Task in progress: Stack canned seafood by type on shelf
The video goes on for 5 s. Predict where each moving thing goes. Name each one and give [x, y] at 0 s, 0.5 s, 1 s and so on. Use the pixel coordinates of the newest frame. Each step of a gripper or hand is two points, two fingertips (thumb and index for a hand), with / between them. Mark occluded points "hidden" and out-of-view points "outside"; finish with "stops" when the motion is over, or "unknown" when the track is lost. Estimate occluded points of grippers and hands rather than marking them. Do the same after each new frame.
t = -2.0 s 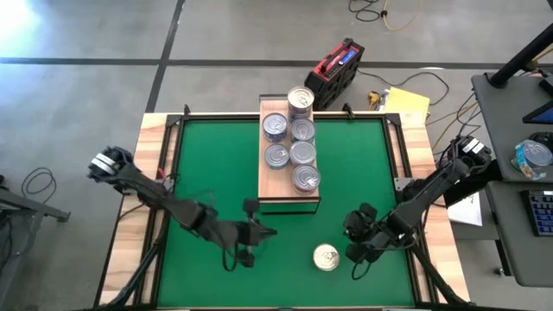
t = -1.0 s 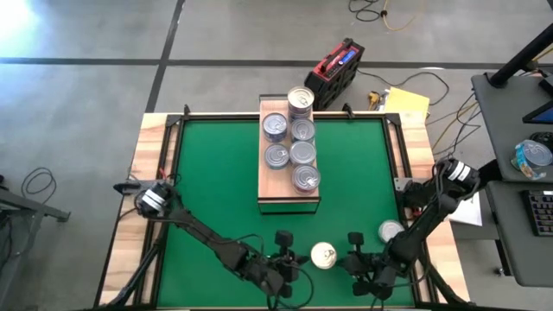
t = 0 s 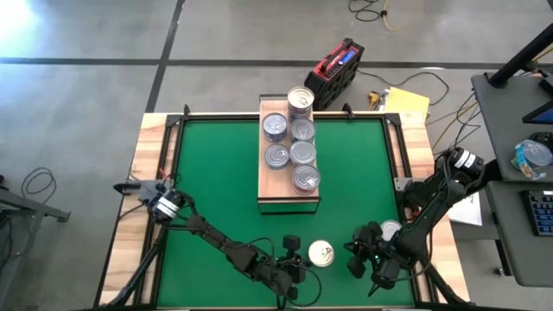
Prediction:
pink-labelled can with gold lid: [321, 253] [321, 253] [320, 253] [318, 253] [310, 253] [311, 249] [311, 247] [312, 246] [312, 246] [322, 250] [321, 251]
robot's left gripper: [313, 264]/[313, 264] [312, 264]/[312, 264] [312, 256]/[312, 256] [309, 256]/[309, 256] [303, 256]/[303, 256] [305, 257]/[305, 257] [309, 254]/[309, 254] [311, 253]/[311, 253] [311, 255]/[311, 255] [309, 269]/[309, 269] [296, 264]/[296, 264]
robot's right gripper: [345, 246]/[345, 246] [343, 247]/[343, 247] [341, 244]/[341, 244] [341, 248]/[341, 248] [336, 256]/[341, 248] [326, 260]/[331, 246] [319, 257]/[325, 241] [315, 258]/[320, 242] [315, 256]/[318, 246] [327, 262]/[329, 251] [329, 259]/[330, 247]

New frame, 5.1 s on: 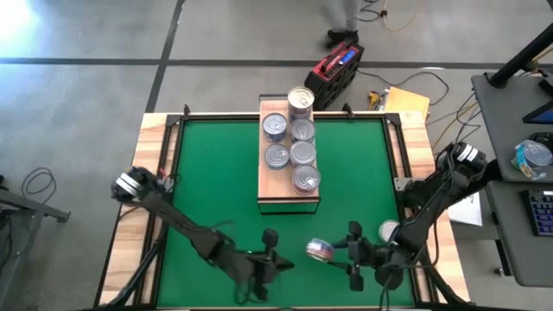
pink-labelled can with gold lid: [320, 251] [308, 228] [313, 190] [308, 187] [305, 188] [304, 186] [301, 186] [299, 185] [297, 182] [294, 178] [288, 163]
robot's left gripper: [294, 266]/[294, 266] [280, 235]/[280, 235] [276, 193]/[276, 193] [285, 192]/[285, 192] [291, 208]/[287, 205] [294, 194]/[288, 193] [295, 186]/[289, 187] [293, 191]/[289, 190] [292, 188]/[289, 189] [292, 186]/[290, 189] [283, 173]/[284, 178]
robot's right gripper: [327, 261]/[327, 248] [316, 242]/[316, 227] [323, 195]/[321, 184] [320, 198]/[314, 189] [317, 191]/[312, 187] [318, 188]/[312, 183] [312, 190]/[306, 186] [310, 188]/[304, 185] [310, 187]/[302, 181] [308, 190]/[302, 183] [311, 191]/[305, 184]

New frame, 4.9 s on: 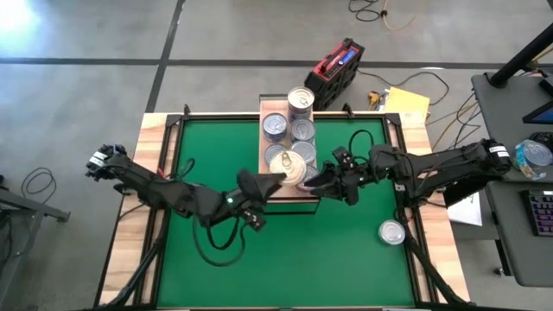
pink-labelled can with gold lid: [288, 168] [288, 140] [288, 115] [290, 100] [296, 95] [298, 93] [298, 95] [301, 93] stops
human hand: outside outside outside outside [241, 300]/[248, 307] [243, 296]/[252, 305] [245, 295]/[253, 304] [248, 292]/[257, 305] [248, 291]/[258, 305] [247, 291]/[259, 304] outside
robot's left gripper: [285, 176]/[285, 180] [284, 148]/[284, 153] [283, 114]/[281, 121] [286, 101]/[284, 108] [295, 98]/[292, 105] [294, 96]/[291, 104] [294, 97]/[291, 105] [297, 95]/[294, 104] [297, 93]/[293, 104] [298, 91]/[293, 105] [292, 86]/[287, 103]
robot's right gripper: [310, 191]/[305, 184] [323, 190]/[316, 180] [325, 184]/[321, 171] [323, 178]/[321, 162] stops

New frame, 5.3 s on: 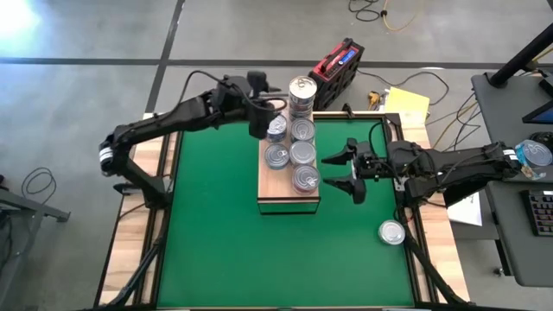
flat silver can: [391, 232] [391, 232] [391, 232] hidden hidden hidden hidden hidden [373, 238] [372, 240] hidden
robot's left gripper: [282, 91]/[281, 111] [278, 157]/[274, 173] [268, 188]/[267, 199] [244, 176]/[247, 187] stops
robot's right gripper: [322, 179]/[321, 162] [324, 178]/[325, 164] [335, 200]/[341, 188] [370, 234]/[379, 225] [384, 234]/[391, 229] [386, 236]/[386, 236] [376, 242]/[376, 242] [377, 231]/[377, 231] [376, 244]/[376, 244] [374, 246]/[374, 246] [334, 249]/[335, 248]

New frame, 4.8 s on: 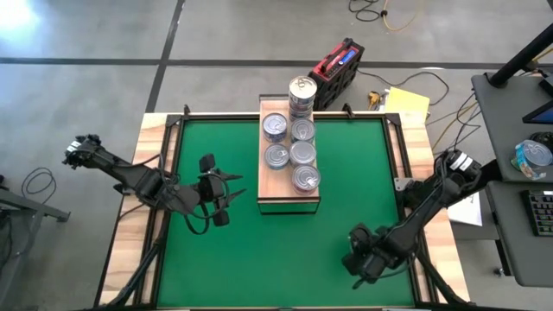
flat silver can: hidden hidden [353, 250] [330, 249] [292, 247] [292, 247] [292, 247] [291, 249] [290, 250] [281, 245] [282, 239]
robot's left gripper: [243, 178]/[245, 189] [252, 191]/[253, 201] [262, 211]/[264, 218] [268, 228]/[269, 233] [279, 251]/[279, 256] [282, 257]/[282, 257] [284, 251]/[284, 251] [282, 252]/[282, 252] [278, 255]/[278, 255] stops
robot's right gripper: [359, 251]/[359, 251] [340, 233]/[340, 233] [370, 247]/[370, 247] [327, 251]/[327, 251] [332, 239]/[333, 239] [319, 245]/[320, 244] [309, 247]/[315, 239] [296, 253]/[302, 242] [292, 255]/[297, 244] [291, 257]/[295, 246] [292, 252]/[292, 250]

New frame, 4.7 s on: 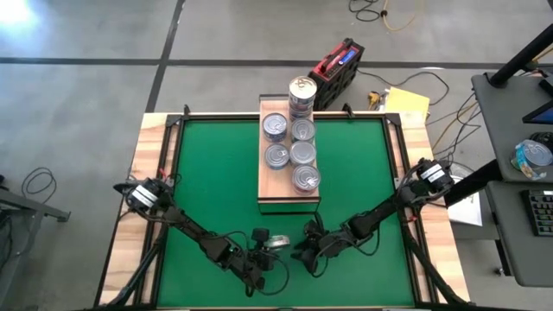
flat silver can: [276, 243] [285, 237] [292, 235] [298, 234] [303, 233] [305, 235] [310, 241] [314, 232] [313, 162] [308, 139] [309, 136]
robot's left gripper: [278, 256]/[278, 256] [279, 256]/[279, 256] [274, 246]/[274, 246] [276, 239]/[276, 239] [277, 237]/[277, 237] [281, 237]/[281, 237] [282, 240]/[282, 240] [269, 222]/[269, 222] [247, 174]/[247, 174] [247, 146]/[247, 146] [237, 110]/[237, 110]
robot's right gripper: [290, 256]/[294, 248] [295, 250]/[295, 247] [306, 240]/[307, 228] [304, 239]/[302, 220] [306, 239]/[304, 224] [308, 235]/[308, 227] [314, 244]/[313, 236] [320, 241]/[321, 233] [320, 167]/[322, 160] [311, 140]/[311, 137] [319, 124]/[318, 126]

